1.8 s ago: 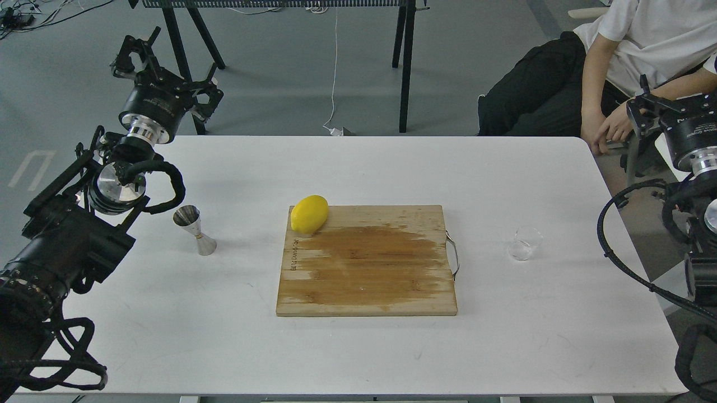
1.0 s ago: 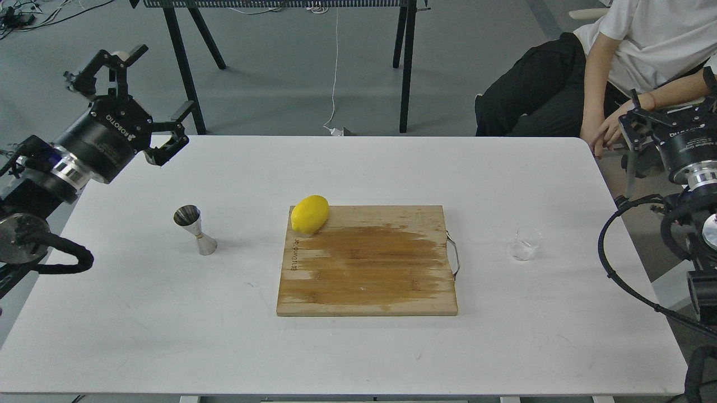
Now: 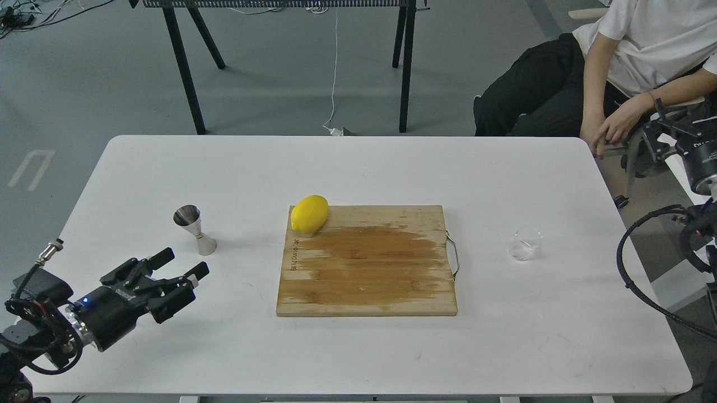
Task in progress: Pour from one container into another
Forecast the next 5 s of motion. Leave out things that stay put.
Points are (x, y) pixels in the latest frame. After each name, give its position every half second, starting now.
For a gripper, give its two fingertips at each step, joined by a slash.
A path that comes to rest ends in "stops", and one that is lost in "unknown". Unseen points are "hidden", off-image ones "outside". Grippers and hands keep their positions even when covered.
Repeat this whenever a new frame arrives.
steel jigger: (196, 229) (196, 229) (196, 229) (198, 229) (220, 194) (282, 199) (353, 217) (377, 226) (371, 231) stops
robot's left gripper: (207, 271)/(174, 256) (212, 251)/(180, 239) (219, 227)/(198, 221) (213, 223)/(206, 222) (221, 201)/(218, 200) (323, 169)/(320, 166) (391, 226)/(388, 222) (391, 232)/(386, 226) (388, 235)/(374, 218) (393, 243)/(371, 216) (382, 245)/(359, 216)
robot's right gripper: outside/(663, 98) outside/(659, 100) outside/(661, 105) outside/(661, 105) outside/(661, 104) outside/(672, 111) outside/(676, 118) outside/(675, 122) outside/(674, 126) stops

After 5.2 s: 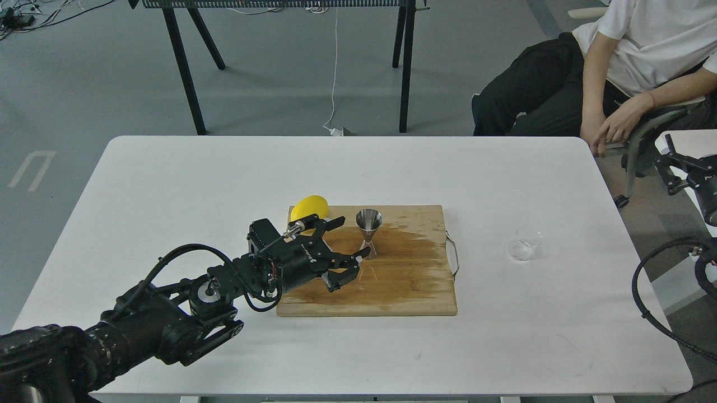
small clear glass cup: (524, 244) (524, 244) (524, 244) (524, 244) (524, 244) (524, 244) (524, 244) (524, 244) (524, 244) (524, 244) (503, 213)
robot's left gripper: (370, 251)/(347, 222) (336, 269)/(315, 235) (259, 151)/(232, 146) (123, 31)/(166, 74) (130, 39)/(179, 77) (125, 47)/(173, 86) (125, 48)/(173, 86) (118, 51)/(166, 89) (115, 47)/(164, 86) (114, 47)/(163, 86) (109, 46)/(158, 85)
robot's right gripper: outside/(674, 133) outside/(674, 143) outside/(692, 162) outside/(670, 163) (677, 215)/(619, 225) (584, 251)/(538, 259) (555, 248)/(513, 256) (549, 244)/(513, 250) (534, 233)/(512, 236) (531, 236)/(515, 239) (512, 209)/(497, 213)

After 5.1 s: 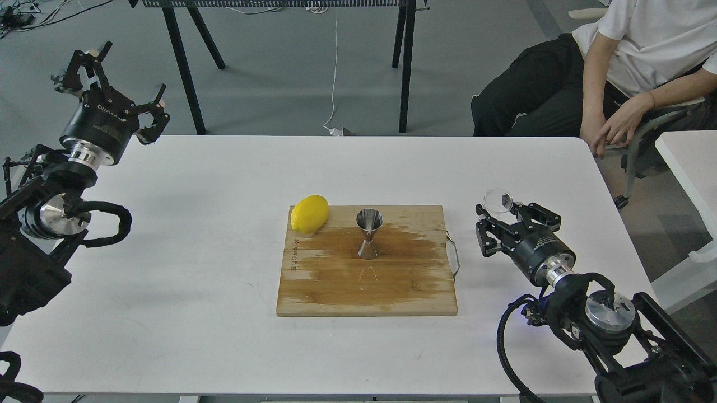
small clear glass cup: (497, 206) (439, 180) (391, 185) (371, 188) (370, 187) (369, 185) (367, 189) (373, 188) (376, 192) (372, 190) (401, 173)
robot's left gripper: (108, 46)/(158, 85) (98, 44)/(149, 83) (98, 45)/(148, 84) (90, 44)/(141, 83) (90, 41)/(141, 80) (88, 42)/(140, 81) (86, 42)/(138, 81) (86, 42)/(138, 81) (84, 42)/(136, 81) (83, 42)/(135, 81) (72, 40)/(126, 79)
robot's right gripper: (499, 195)/(484, 200) (427, 167)/(414, 180) (390, 165)/(382, 181) (371, 174)/(367, 190) (376, 171)/(373, 186) (367, 170)/(367, 184) (363, 176)/(365, 189) (367, 177)/(371, 189) (368, 186)/(375, 195) (357, 186)/(365, 193) (376, 171)/(383, 179)

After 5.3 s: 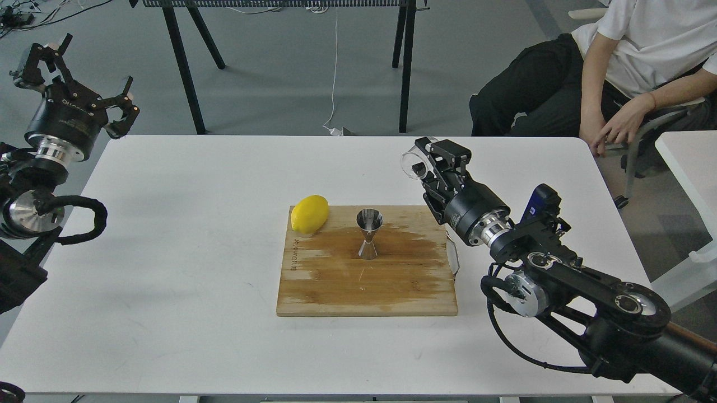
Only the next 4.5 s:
small clear glass cup: (419, 162) (478, 200) (527, 244) (531, 247) (535, 242) stops
robot's right gripper: (424, 144)/(420, 159) (529, 195)/(514, 203) (541, 238)/(523, 239) (547, 242)/(515, 243) (553, 238)/(519, 239) (552, 235)/(520, 236) (552, 235)/(532, 235) (559, 233)/(522, 234) (563, 232)/(520, 233) (608, 139)/(555, 153)

